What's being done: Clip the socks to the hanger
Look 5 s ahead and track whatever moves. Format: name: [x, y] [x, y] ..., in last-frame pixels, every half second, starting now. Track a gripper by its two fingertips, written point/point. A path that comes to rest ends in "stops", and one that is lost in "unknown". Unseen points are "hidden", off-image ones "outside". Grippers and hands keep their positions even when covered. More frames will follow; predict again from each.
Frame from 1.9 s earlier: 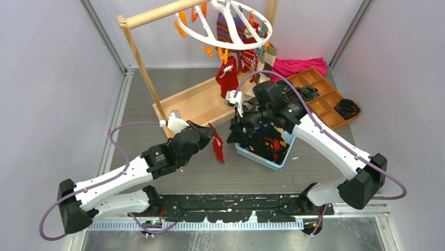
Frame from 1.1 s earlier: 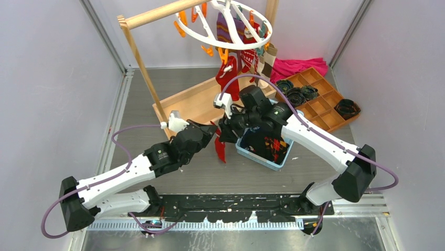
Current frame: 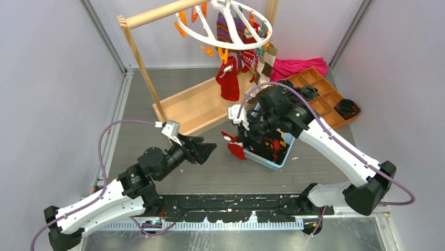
red sock with white trim: [234, 146] [241, 158] [241, 161] [235, 151] [235, 147] [234, 143] [232, 143] [231, 143] [233, 142] [235, 141] [237, 140]
robot's left gripper: [204, 138]/[216, 143] [223, 143]/[229, 155] [234, 149]/[236, 154] [233, 142]/[234, 143] [229, 134]/[230, 135] [229, 134]/[230, 135] [229, 133]/[229, 134] [227, 133]/[228, 134] [227, 132]/[229, 135] [205, 123]/[219, 140] [198, 92]/[213, 100]
robot's right gripper: [237, 140]/[237, 140] [244, 149]/[244, 149] [243, 151]/[243, 151] [242, 146]/[240, 137] [238, 144]/[238, 132] [234, 139]/[235, 130] [234, 136]/[234, 136] [234, 142]/[234, 135] [233, 140]/[233, 139] [240, 137]/[240, 136] [241, 137]/[241, 136]

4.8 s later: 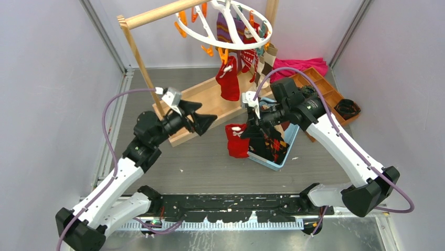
red sock with white trim: [237, 141] [236, 139] [236, 138] [236, 137] [236, 137] [235, 136] [235, 136] [235, 136] [228, 117] [222, 102] [215, 96]
robot's left gripper: [202, 105]/[217, 116] [183, 75]/[197, 75] [192, 71]/[211, 69] [199, 62]/[218, 60] [201, 53]/[218, 51] [202, 49]/[218, 47] [200, 46]/[215, 43] [204, 44]/[212, 43] stops
robot's right gripper: [241, 137]/[241, 136] [240, 136]/[240, 135] [239, 135]/[239, 134] [239, 134]/[239, 133] [239, 134]/[239, 133] [238, 133]/[238, 133] [238, 133]/[238, 133] [239, 133]/[239, 132] [234, 121]/[234, 120] [225, 92]/[226, 92] [214, 89]/[215, 89]

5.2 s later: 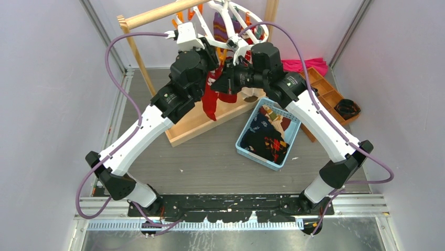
red sock with white trim: [210, 95] [217, 87] [218, 88] [217, 89] [216, 90] stops
robot's right gripper: [212, 87]/[212, 87] [216, 79]/[217, 79] [218, 81]/[218, 81] [216, 80]/[216, 80] [215, 79]/[216, 79] [214, 80]/[214, 80] [213, 82]/[214, 82] [214, 83]/[214, 83] [213, 79]/[214, 79] [214, 82]/[214, 82] [214, 83]/[215, 83]

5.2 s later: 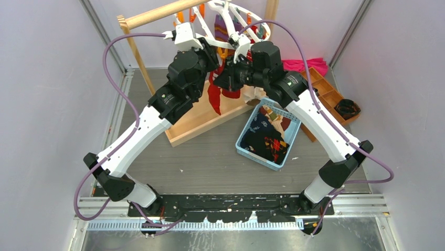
red sock with white trim: [215, 92] [215, 89] [214, 85] [215, 84] [214, 84] [214, 84] [216, 85] [215, 73] [218, 78] [223, 80] [215, 76]
robot's left gripper: [207, 48]/[214, 46] [208, 48]/[214, 46] [208, 48]/[215, 46] [208, 48]/[215, 46] [208, 48]/[215, 46] [203, 50]/[218, 46] [190, 56]/[208, 50] [181, 76]/[199, 73] [192, 105]/[206, 111] [191, 126]/[203, 135] [194, 136]/[208, 146]
robot's right gripper: [214, 82]/[214, 82] [213, 80]/[214, 80] [215, 75]/[215, 75] [214, 76]/[214, 76] [213, 76]/[214, 76] [213, 76]/[214, 76] [214, 77]/[218, 73] [222, 78]/[229, 74] [232, 69]/[238, 67] [239, 67]/[245, 66] [259, 78]/[265, 75]

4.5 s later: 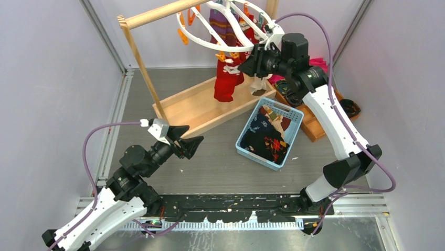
red sock with white trim: [224, 80] [214, 76] [212, 76] [209, 74] [206, 73] [204, 73] [203, 72] [203, 72] [203, 71] [202, 71] [200, 74]
robot's left gripper: [190, 126]/[203, 136] [194, 136]/[208, 146] [194, 139]/[208, 148] [191, 142]/[207, 150] [192, 141]/[209, 148] [193, 140]/[209, 149] [183, 132]/[200, 136] [157, 111]/[178, 115] [136, 99]/[155, 95] [146, 81]/[160, 84] [149, 82]/[158, 84]
robot's right gripper: [240, 67]/[245, 66] [260, 79]/[266, 76] [268, 110]/[274, 101] [270, 119]/[276, 109] [271, 121]/[279, 110] [271, 125]/[280, 111] [270, 123]/[279, 110] stops

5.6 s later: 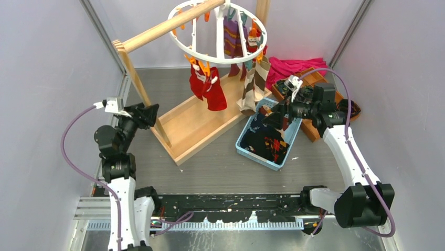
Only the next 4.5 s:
red sock with white trim: [197, 81] [192, 85] [197, 89] [200, 90] [202, 91] [200, 91] [200, 91] [201, 91] [187, 88] [173, 84]
white round clip hanger: [218, 32] [213, 35] [216, 36] [217, 37] [218, 37] [216, 37] [216, 37] [217, 37] [201, 35] [184, 33]
wooden hanger stand: [195, 83] [194, 87] [195, 89] [196, 90] [196, 90] [196, 90] [196, 90] [196, 90] [186, 90] [175, 91]
robot's left gripper: [144, 103]/[156, 103] [146, 112]/[158, 113] [149, 114]/[164, 116] [144, 118]/[165, 120] [140, 121]/[163, 124] [142, 123]/[164, 128] [142, 123]/[164, 128] [144, 122]/[166, 128] [146, 122]/[168, 129] [140, 126]/[163, 132]
robot's right gripper: [263, 120]/[271, 110] [267, 96]/[275, 98] [258, 92]/[265, 94] [260, 88]/[265, 90] [263, 102]/[269, 103] [267, 121]/[274, 122] [264, 92]/[274, 94] [263, 97]/[273, 101] [256, 96]/[263, 99] [232, 87]/[239, 90]

